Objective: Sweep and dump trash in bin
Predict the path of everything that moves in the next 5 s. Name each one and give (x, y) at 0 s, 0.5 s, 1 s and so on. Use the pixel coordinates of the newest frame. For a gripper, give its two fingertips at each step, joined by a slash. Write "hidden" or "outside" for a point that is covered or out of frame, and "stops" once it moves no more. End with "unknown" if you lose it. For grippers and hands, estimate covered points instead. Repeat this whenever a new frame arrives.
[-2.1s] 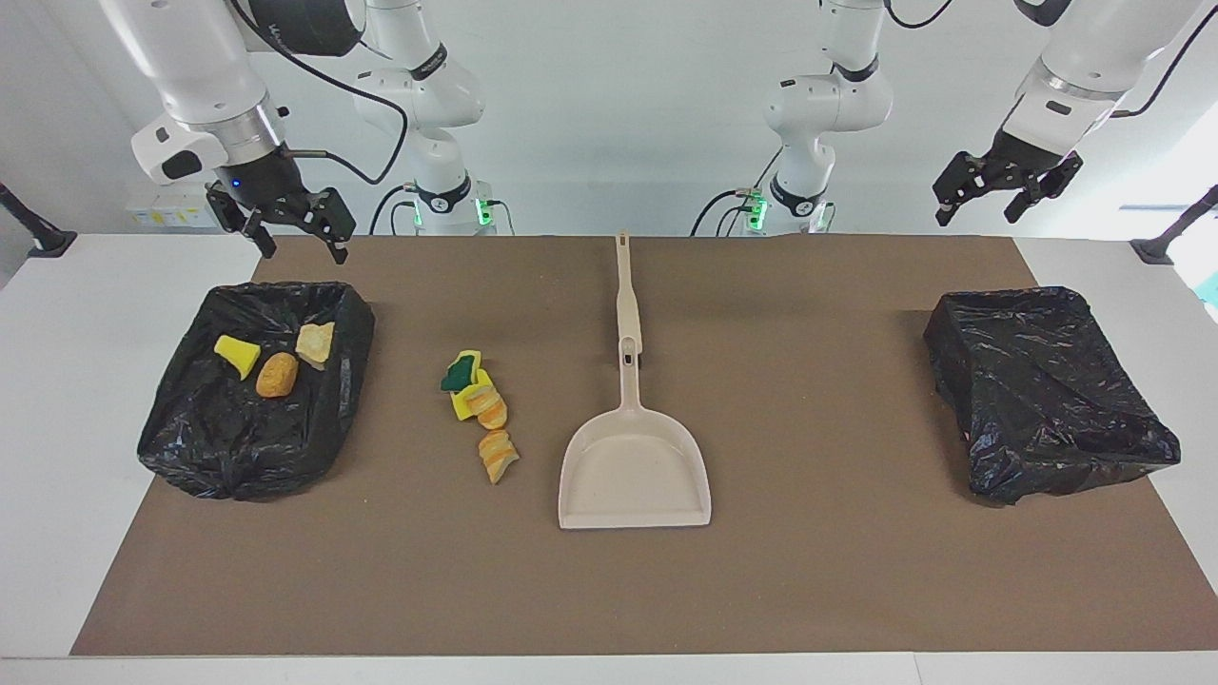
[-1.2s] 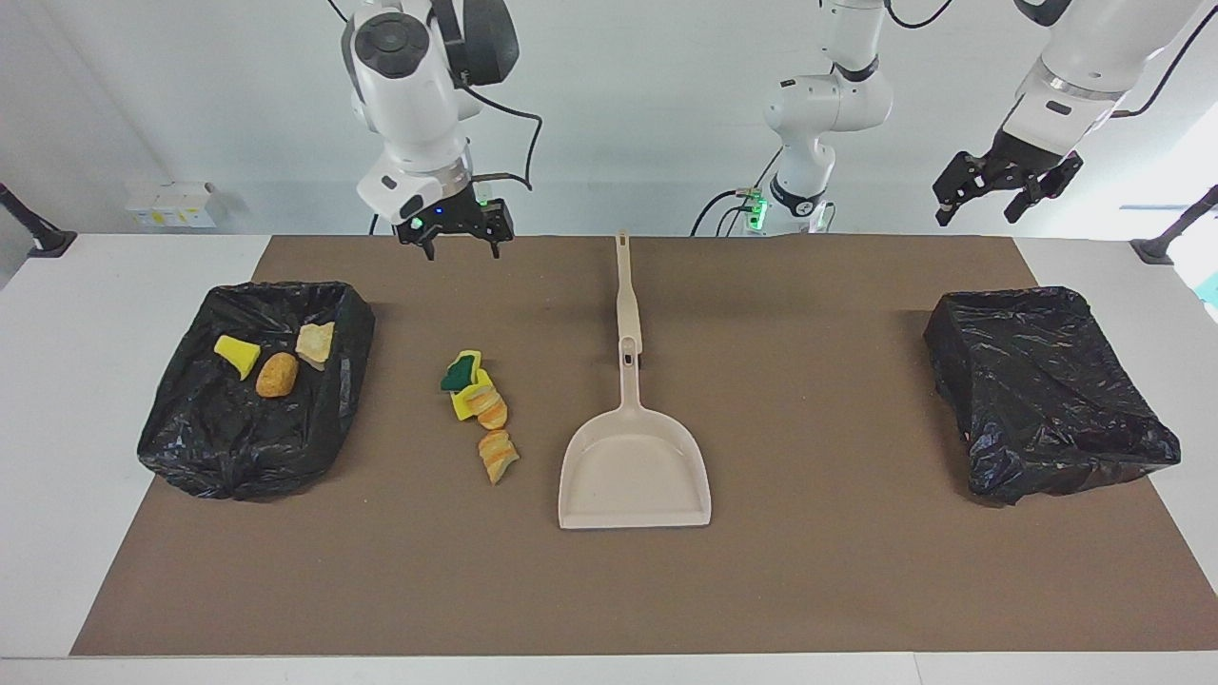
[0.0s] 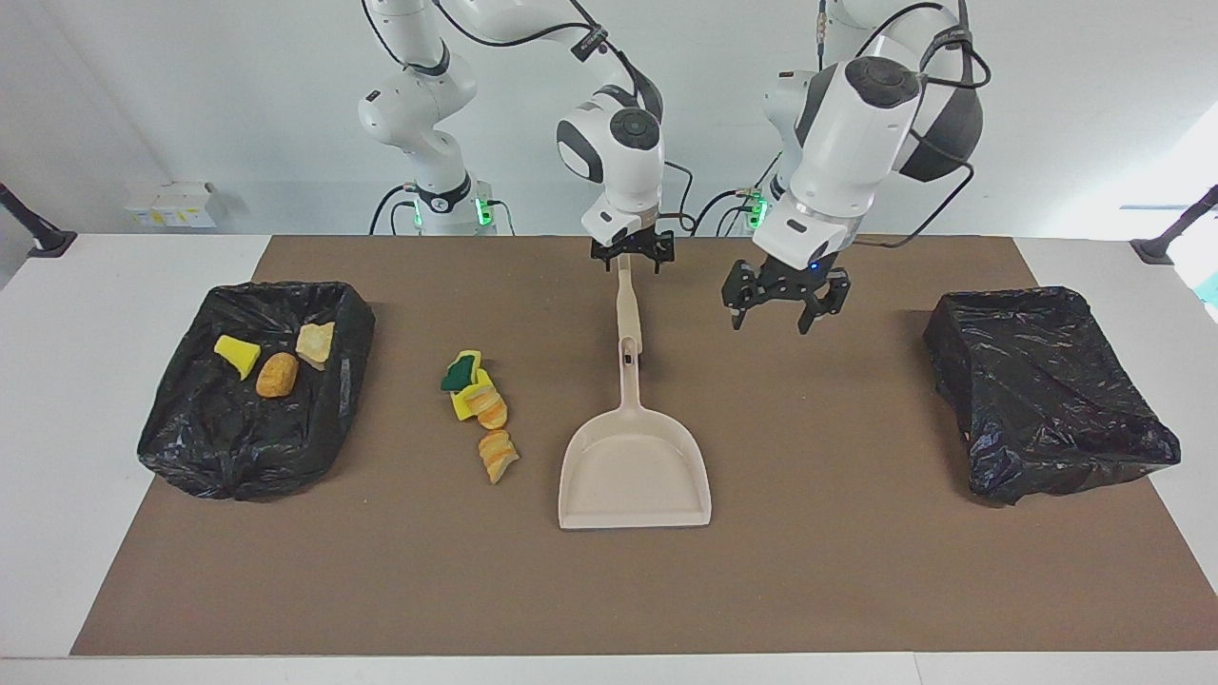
beige hand brush: (628, 301) (628, 301) (620, 308) (567, 313) (441, 342) (421, 362) (444, 377) (488, 386) (547, 374) (605, 359) (605, 356)
beige dustpan: (634, 457) (634, 457) (634, 457) (634, 457) (641, 455) (679, 441) (683, 405) (677, 379) (669, 379) stops
green and yellow sponge: (461, 371) (461, 371) (461, 371) (461, 371) (461, 371) (461, 371) (472, 365) (512, 371) (567, 362) (622, 348) (646, 345)
green and yellow sponge: (470, 396) (470, 396) (470, 396) (470, 396) (470, 396) (470, 396) (482, 390) (522, 398) (586, 387) (652, 382) (679, 382)
croissant piece: (487, 405) (487, 405) (487, 405) (487, 405) (487, 405) (487, 405) (493, 405) (526, 419) (587, 409) (643, 403) (664, 403)
robot's left gripper: (744, 323)/(805, 327) (643, 367)/(699, 375) (613, 376)/(665, 382) (619, 376)/(660, 380) (633, 379)/(650, 381) (710, 358)/(728, 366) (758, 342)/(769, 356) (753, 330)/(760, 344) (741, 333)/(750, 346) stops
robot's right gripper: (609, 267)/(654, 269) (611, 272)/(639, 274) (604, 268)/(617, 269) (533, 267)/(546, 270) (443, 291)/(457, 292) (416, 312)/(430, 311) (451, 329)/(465, 330) (503, 339)/(516, 338) (532, 336)/(545, 334) (584, 318)/(597, 315) (613, 304)/(625, 300)

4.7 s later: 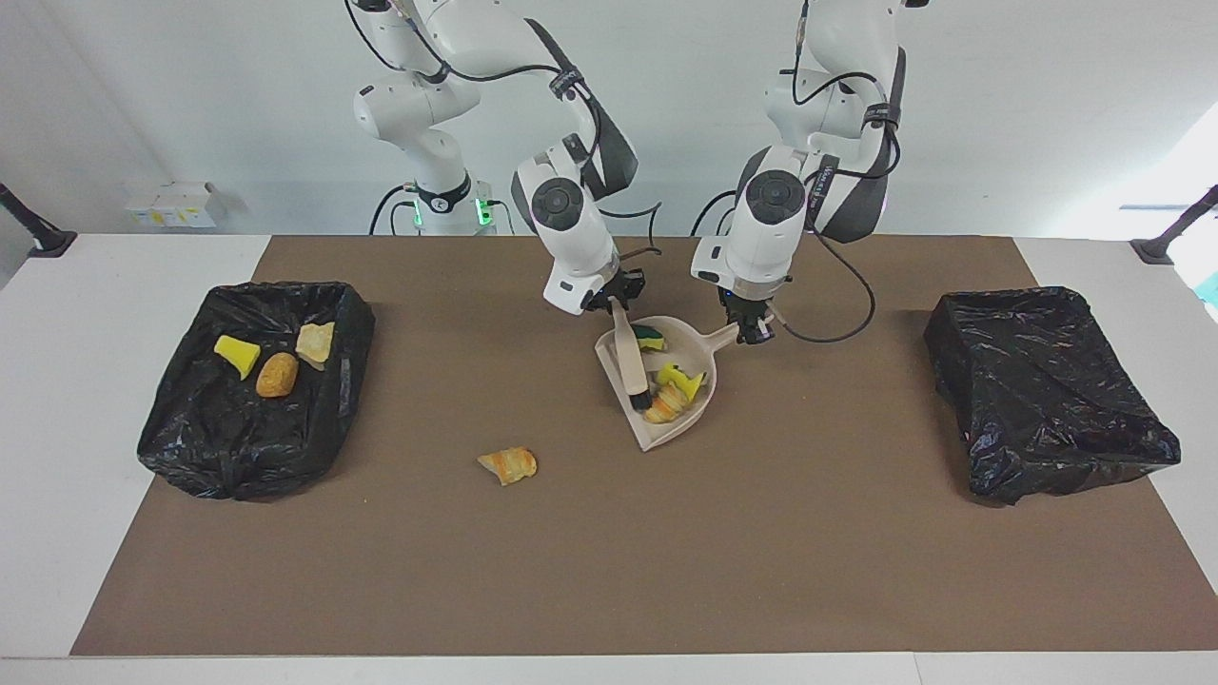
beige hand brush: (628, 352) (588, 360) (504, 392) (467, 431) (488, 448) (516, 431) (573, 393) (534, 373) (575, 333) (629, 309) (632, 301)
beige dustpan: (664, 379) (664, 379) (664, 379) (665, 381) (666, 385) (667, 387) (670, 390) (723, 393) (825, 382) (983, 356) (1091, 327)
green and yellow sponge: (645, 339) (647, 350) (645, 367) (647, 371) (649, 376) (656, 374) (672, 366) (720, 369) (815, 354) (963, 329) (1075, 301)
green and yellow sponge: (679, 382) (679, 382) (679, 384) (682, 386) (685, 389) (689, 391) (699, 392) (755, 392) (861, 377) (1019, 348) (1132, 322)
croissant piece: (664, 403) (664, 403) (664, 403) (668, 408) (672, 414) (676, 416) (686, 418) (745, 422) (853, 411) (1013, 383) (1117, 356)
croissant piece: (508, 464) (508, 464) (508, 464) (513, 464) (523, 464) (562, 445) (644, 400) (706, 400) (808, 392) (959, 365) (1064, 337)
robot's left gripper: (733, 328)/(742, 342) (733, 329)/(741, 343) (733, 330)/(741, 343) (733, 330)/(741, 343) (732, 331)/(743, 343) (732, 331)/(743, 343) (734, 332)/(745, 344) (772, 328)/(786, 339) (880, 302)/(898, 312) (1030, 276)/(1050, 286) (1146, 248)/(1167, 258)
robot's right gripper: (607, 312)/(620, 308) (584, 308)/(597, 304) (486, 342)/(501, 340) (421, 392)/(436, 391) (495, 388)/(508, 383) (549, 356)/(560, 348) (557, 348)/(568, 339) (497, 332)/(511, 327) (563, 282)/(577, 280) (623, 264)/(636, 264) (613, 263)/(648, 263)

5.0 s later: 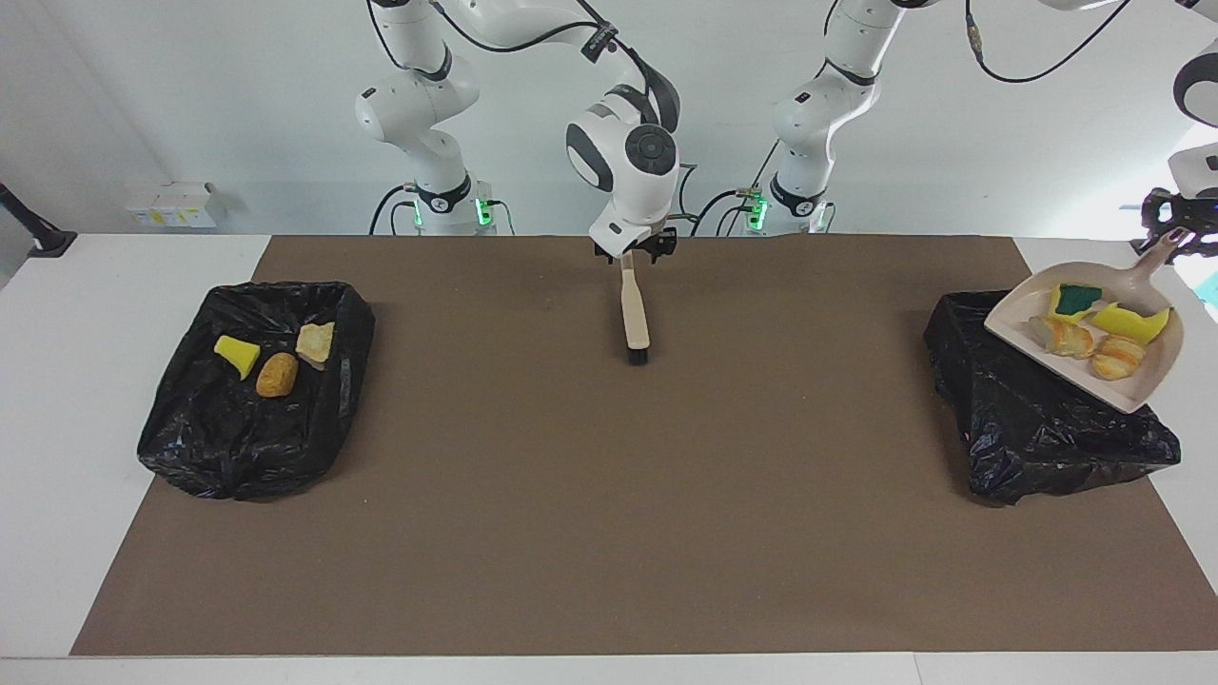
beige dustpan: (1090, 327) (1102, 329) (1104, 323) (1114, 326) (1129, 322) (1145, 318) (1134, 326) (1114, 325) (1056, 319) (956, 350) (834, 383)
green and yellow sponge: (1075, 301) (1092, 304) (1089, 301) (1089, 313) (1094, 317) (1092, 329) (1066, 354) (1047, 371) stops
green and yellow sponge: (1132, 322) (1142, 329) (1117, 337) (1055, 367) stops
croissant piece: (1117, 356) (1111, 367) (1069, 383) (1022, 400) stops
croissant piece: (1064, 337) (1062, 343) (1018, 358) (1001, 365) stops
robot's left gripper: (1145, 248)/(1165, 258) (1192, 246)/(1212, 258) (1206, 252)/outside outside outside outside (1206, 238)/outside outside (1162, 220)/(1183, 234) (1030, 256)/(1052, 266) (892, 285)/(913, 294)
robot's right gripper: (613, 263)/(647, 263) (572, 265)/(623, 262) (486, 281)/(544, 268) (381, 288)/(448, 281) (281, 282)/(350, 286) (284, 262)/(351, 267) (294, 251)/(359, 256) stops

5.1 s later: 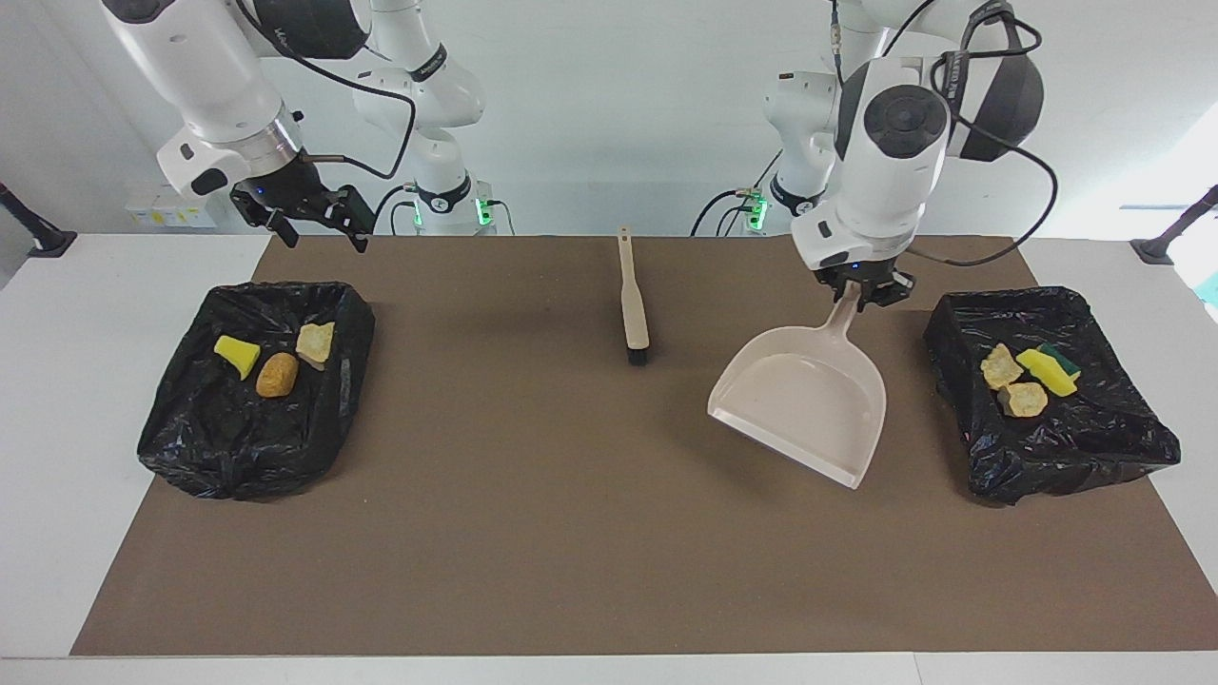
beige dustpan: (803, 392) (723, 436) (712, 445) (662, 451) (621, 457) stops
robot's left gripper: (854, 296)/(874, 304) (729, 343)/(748, 346) (681, 375)/(699, 376) (633, 371)/(651, 374) (623, 378)/(640, 381) (623, 378)/(657, 381) (705, 360)/(760, 355) (804, 326)/(862, 324) (903, 301)/(963, 304) (939, 252)/(1003, 254) (940, 219)/(1008, 221)

